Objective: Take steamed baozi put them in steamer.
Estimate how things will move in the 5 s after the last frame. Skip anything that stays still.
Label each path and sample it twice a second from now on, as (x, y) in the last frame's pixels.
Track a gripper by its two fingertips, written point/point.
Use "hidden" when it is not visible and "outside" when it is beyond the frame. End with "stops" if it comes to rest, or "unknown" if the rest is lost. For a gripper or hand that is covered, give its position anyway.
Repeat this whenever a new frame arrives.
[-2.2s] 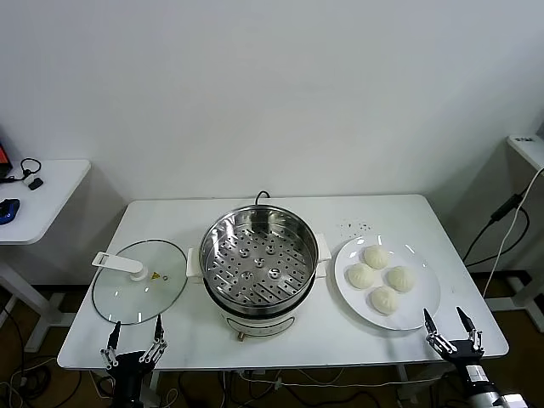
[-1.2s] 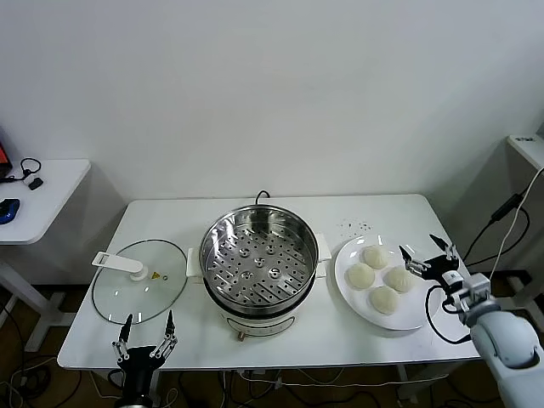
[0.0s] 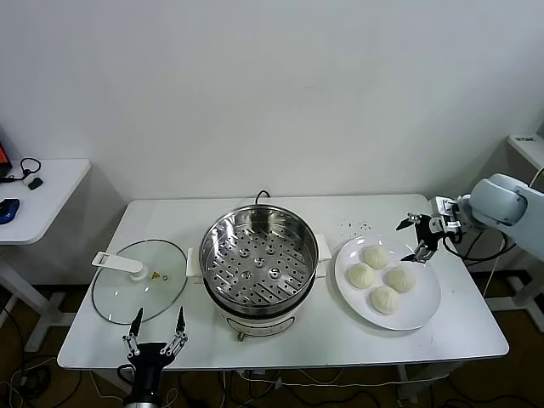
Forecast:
white baozi: (376, 257) (376, 257) (376, 257) (376, 257) (375, 256) (373, 256) (371, 245) (353, 223) (310, 213) (275, 226) (263, 235)
robot's right gripper: (401, 236)/(407, 266) (393, 226)/(402, 254) (382, 232)/(391, 258) (378, 238)/(385, 264) (374, 242)/(381, 267) (373, 244)/(378, 264) (371, 235)/(379, 254) (342, 204)/(357, 222) (283, 205)/(307, 215) (254, 231)/(279, 234) (248, 231)/(272, 233)

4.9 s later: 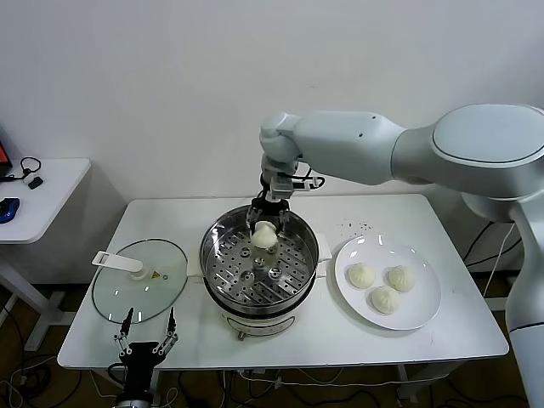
white baozi: (264, 235) (257, 234) stops
white baozi: (361, 275) (361, 275) (361, 275) (361, 275) (361, 275) (361, 275) (361, 275) (361, 275) (360, 274) (359, 274) (323, 257)
robot's right gripper: (250, 232)/(274, 234) (243, 232)/(266, 235) (242, 227)/(274, 231) (276, 204)/(310, 216) (335, 207)/(358, 233) (368, 232)/(379, 261) (368, 253)/(377, 281) (362, 258)/(369, 286) (358, 259)/(363, 285) (359, 264)/(362, 276) (348, 226)/(351, 240)

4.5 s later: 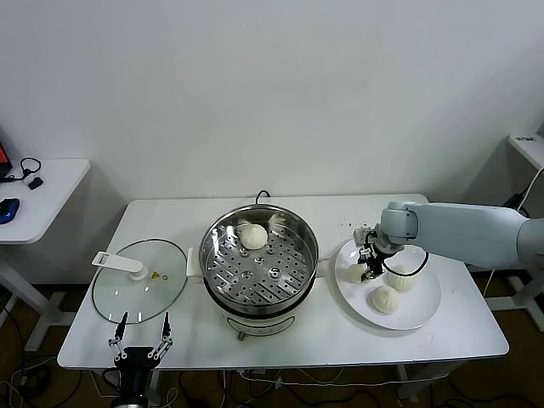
white baozi: (359, 274) (323, 257) (288, 240) (252, 224) (236, 249) (230, 259) stops
robot's right gripper: (359, 264)/(362, 276) (348, 226)/(351, 240) (301, 204)/(304, 221) (251, 218)/(252, 236) (237, 242)/(239, 259) (232, 250)/(234, 267) (230, 239)/(234, 269) (260, 222)/(265, 254) (329, 222)/(340, 253) (373, 250)/(386, 281) (387, 273)/(399, 303)

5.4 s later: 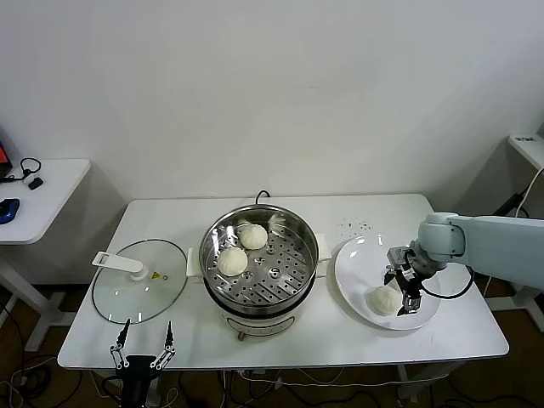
white baozi: (385, 299) (384, 298) (384, 297) (381, 286) (358, 250) (327, 243) (301, 262) (274, 281) (263, 288) stops
robot's right gripper: (385, 282)/(397, 313) (380, 283)/(391, 313) (380, 284)/(389, 308) (378, 279)/(388, 301) (352, 233)/(369, 252) (292, 225)/(318, 235) (258, 261)/(286, 265) (252, 284)/(279, 285) (246, 286)/(276, 287) (248, 276)/(284, 280) (294, 242)/(330, 256)

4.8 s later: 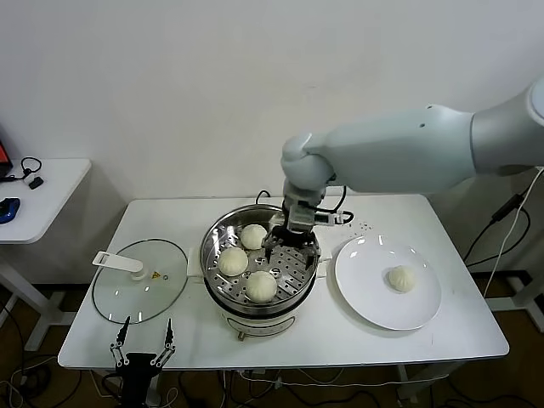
white baozi: (400, 278) (400, 278) (400, 278) (400, 278) (400, 278) (400, 278) (400, 276) (397, 264) (389, 246) (346, 232) (308, 227)
robot's right gripper: (270, 259)/(307, 267) (344, 224)/(374, 248) (399, 233)/(419, 262) (402, 247)/(417, 275) (400, 256)/(412, 283) (399, 261)/(411, 288) (398, 265)/(408, 288) (401, 265)/(409, 285) (387, 235)/(396, 256) (347, 210)/(356, 234) (304, 212)/(312, 236)

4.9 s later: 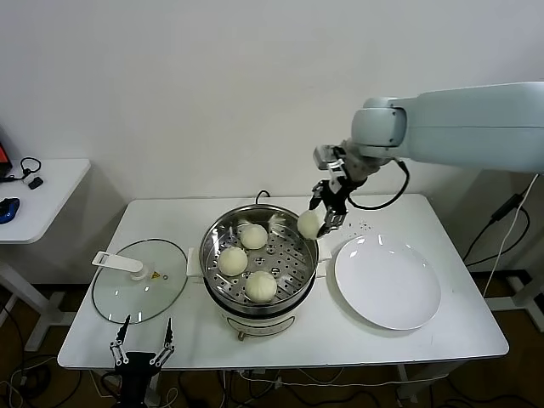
white baozi: (310, 224) (300, 238) (289, 252) stops
robot's right gripper: (311, 209)/(319, 233) (289, 230)/(296, 253) (285, 242)/(293, 265) (286, 242)/(293, 265) (288, 232)/(297, 261) (292, 196)/(296, 228) (306, 161)/(295, 195) (350, 143)/(323, 172) (403, 166)/(366, 183) (428, 223)/(389, 230) (428, 262)/(389, 264)

